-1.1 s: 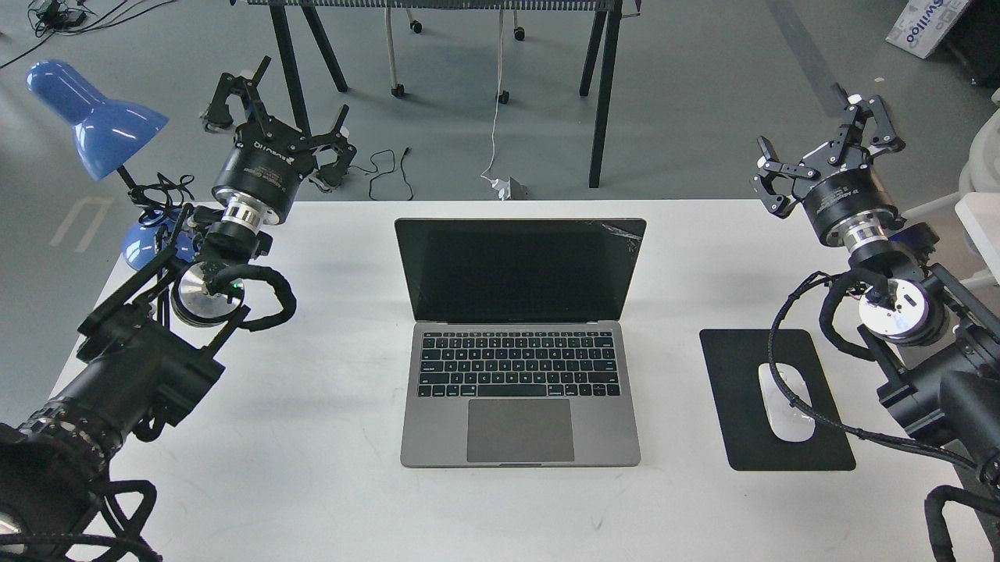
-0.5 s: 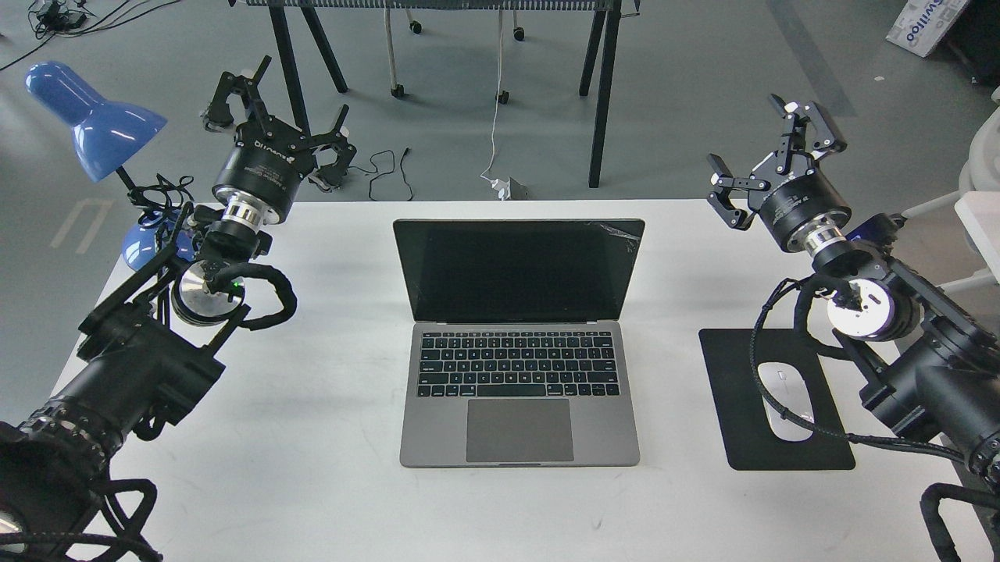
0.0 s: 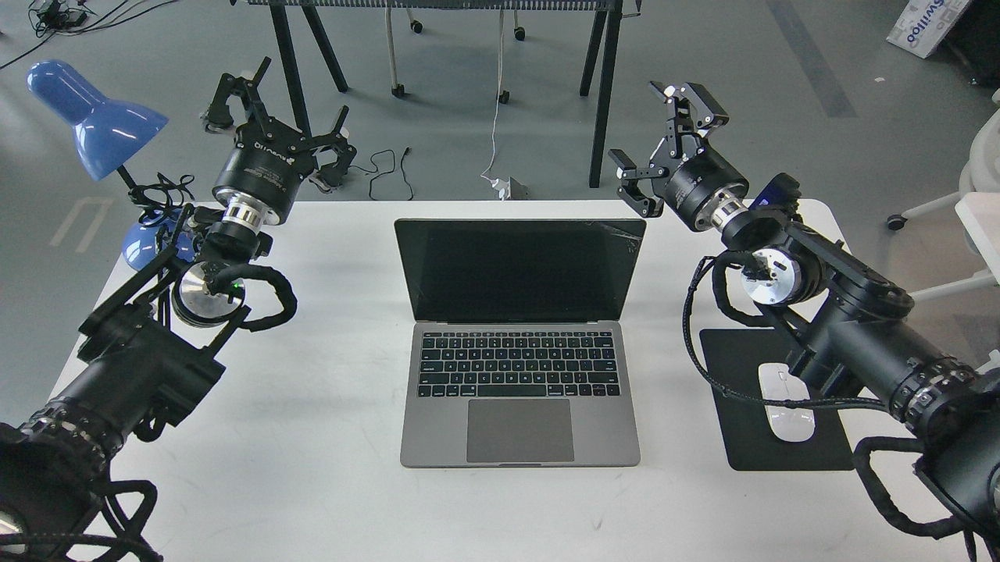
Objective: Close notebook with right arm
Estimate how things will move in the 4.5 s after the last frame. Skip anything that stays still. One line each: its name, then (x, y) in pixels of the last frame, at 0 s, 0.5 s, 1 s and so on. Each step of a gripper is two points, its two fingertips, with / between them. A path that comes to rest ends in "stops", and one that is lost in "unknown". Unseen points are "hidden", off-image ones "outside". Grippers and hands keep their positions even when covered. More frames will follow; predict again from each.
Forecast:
grey laptop: (519, 339) (519, 349) (519, 371) (519, 388) stops
robot's right gripper: (650, 86)/(614, 148) (620, 109)/(588, 172) (614, 167)/(589, 230) (592, 220)/(575, 281) (581, 287)/(579, 343) (569, 311)/(577, 363) (568, 333)/(580, 382) (571, 331)/(582, 380) (648, 147)/(626, 208) (884, 16)/(801, 69)

